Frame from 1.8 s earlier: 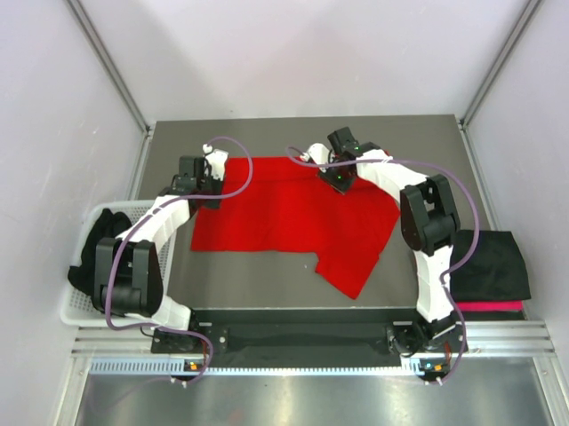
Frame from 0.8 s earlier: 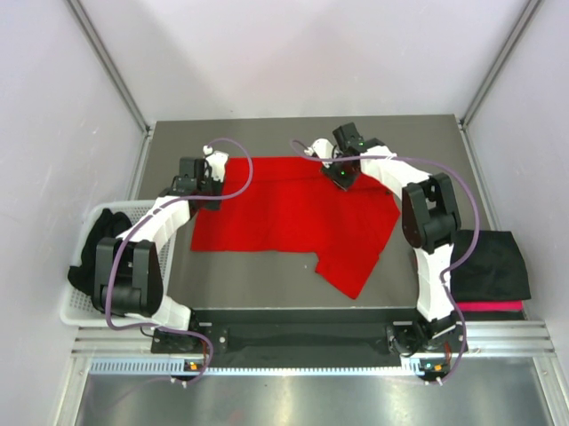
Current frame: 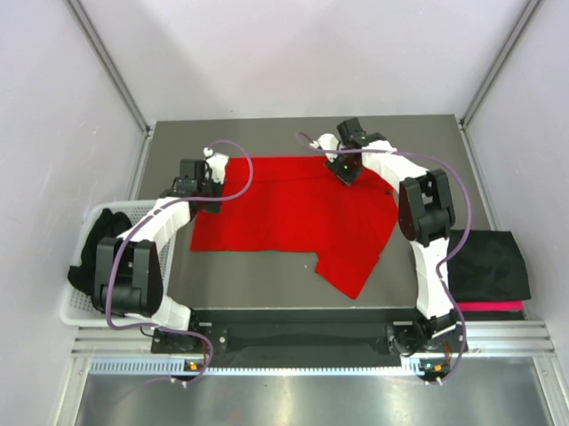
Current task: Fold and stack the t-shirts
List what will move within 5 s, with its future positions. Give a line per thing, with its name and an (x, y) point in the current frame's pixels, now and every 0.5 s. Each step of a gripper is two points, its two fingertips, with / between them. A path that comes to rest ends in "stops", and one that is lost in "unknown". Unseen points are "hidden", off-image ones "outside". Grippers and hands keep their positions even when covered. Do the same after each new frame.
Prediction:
robot's right gripper: (344, 184)/(347, 181) (345, 184)/(348, 180) (345, 188)/(348, 184) (347, 185)/(348, 184) (348, 182)/(348, 182) (339, 187)/(339, 186) (341, 190)/(342, 187) (342, 189)/(344, 186) (343, 191)/(343, 190) (343, 187)/(343, 187) (335, 186)/(335, 186)

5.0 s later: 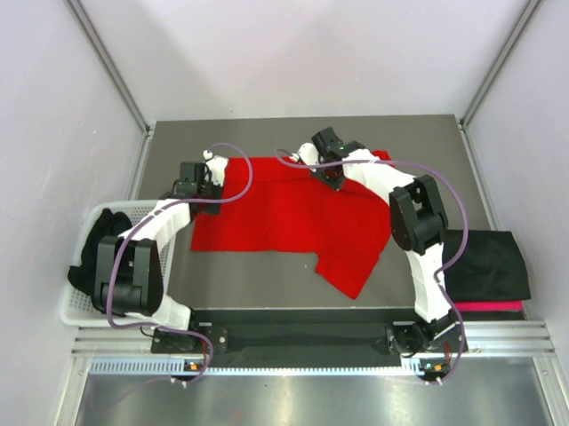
robot's left gripper: (218, 205)/(220, 206) (217, 203)/(224, 206) (219, 211)/(228, 215) (213, 215)/(221, 219) (213, 215)/(221, 219) (212, 215)/(220, 219) (204, 226)/(214, 232) (190, 240)/(199, 249) (190, 248)/(197, 255) (192, 250)/(196, 255) (192, 252)/(192, 252)
robot's right gripper: (335, 186)/(335, 186) (344, 184)/(349, 175) (356, 264)/(355, 253) (358, 302)/(354, 290) (352, 299)/(349, 288) (354, 300)/(351, 291) (352, 288)/(352, 288) (353, 281)/(353, 281) (352, 281)/(352, 281) (353, 279)/(353, 279) (365, 254)/(365, 254)

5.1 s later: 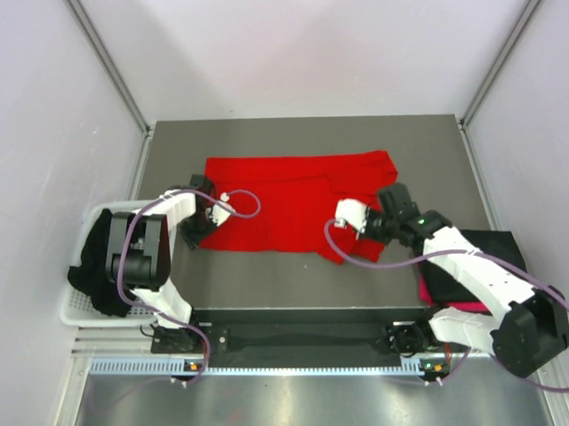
red t-shirt: (303, 205) (301, 193) (301, 189) stops
robot's left gripper: (192, 248)/(192, 248) (193, 210)/(193, 210) (200, 191)/(200, 191) (200, 185)/(200, 185) (199, 186)/(199, 186) (198, 180)/(203, 184) (215, 180)/(217, 182) (218, 202)/(219, 203) stops
robot's right gripper: (368, 231)/(368, 231) (374, 190)/(374, 190) (369, 164)/(369, 164) (364, 155)/(364, 155) (362, 147)/(362, 147) (357, 151)/(364, 143) (349, 166)/(354, 160) (348, 177)/(352, 172) (340, 177)/(345, 171) (325, 145)/(331, 139) (340, 173)/(348, 164)

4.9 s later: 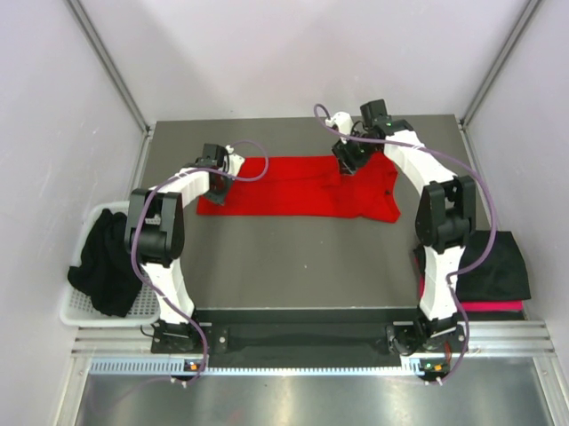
robot's left gripper: (217, 202)/(219, 203) (217, 202)/(219, 203) (217, 202)/(218, 203) (217, 202)/(218, 203) (216, 201)/(218, 202) (216, 201)/(218, 202) (208, 182)/(213, 186) (208, 202)/(212, 205) (209, 203)/(212, 205) (208, 201)/(211, 203) (206, 199)/(209, 201)
robot's right gripper: (340, 173)/(348, 164) (341, 185)/(347, 178) (338, 182)/(343, 176) (337, 185)/(339, 182) (332, 181)/(332, 181) (314, 177)/(321, 165) (339, 168)/(349, 154) (369, 214)/(378, 205) (384, 221)/(393, 213) (388, 225)/(392, 221) (395, 221)/(396, 221)

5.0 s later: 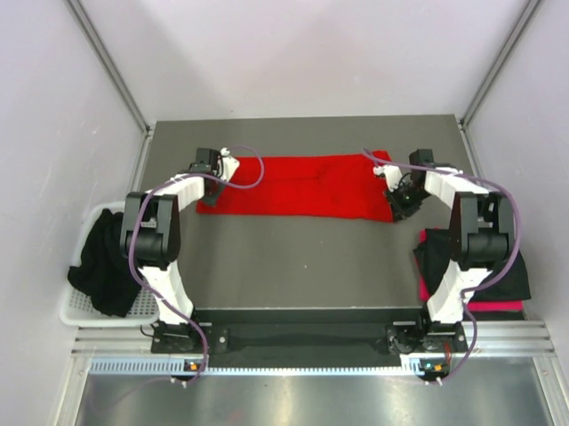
red t-shirt: (301, 186) (302, 186) (303, 187) (303, 187) (303, 187) (303, 187) (303, 187) (303, 189) (303, 202) stops
robot's left gripper: (206, 199)/(209, 201) (206, 200)/(212, 204) (204, 212)/(209, 219) (203, 217)/(208, 224) (205, 208)/(209, 214) (206, 211)/(211, 220) (208, 218)/(208, 218) (224, 245)/(224, 245) (257, 267)/(257, 272) (258, 210)/(263, 215) (254, 196)/(259, 198)
robot's right gripper: (396, 221)/(397, 221) (400, 220)/(401, 220) (401, 220)/(402, 219) (401, 220)/(402, 219) (401, 220)/(402, 220) (401, 220)/(402, 220) (400, 212)/(400, 212) (395, 178)/(396, 178) (400, 170)/(403, 169) (404, 168)/(415, 167) (381, 194)/(387, 199)

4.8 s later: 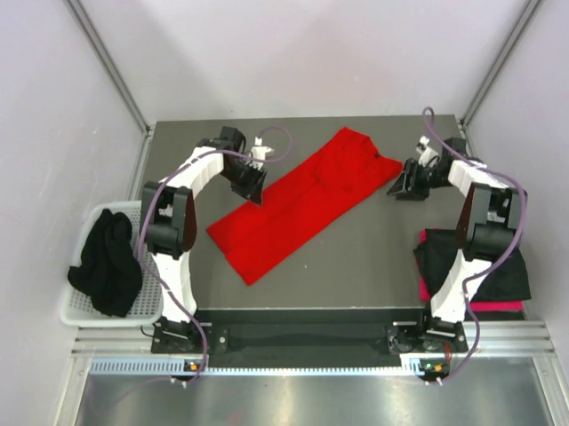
robot's left gripper: (256, 202)/(261, 205) (251, 201)/(256, 202) (243, 203)/(249, 203) (242, 211)/(242, 211) (244, 228)/(244, 228) (246, 229)/(247, 230) (265, 260)/(268, 263) (285, 278)/(288, 284) (293, 285)/(293, 285) (310, 309)/(310, 309) (277, 211)/(280, 214)
robot's right gripper: (388, 194)/(395, 197) (378, 192)/(384, 197) (373, 180)/(377, 185) (371, 178)/(371, 178) (365, 166)/(365, 166) (367, 155)/(368, 156) (366, 150)/(376, 149) (389, 163)/(411, 164) (399, 166)/(423, 166) (407, 168)/(432, 167) (379, 189)/(392, 188)

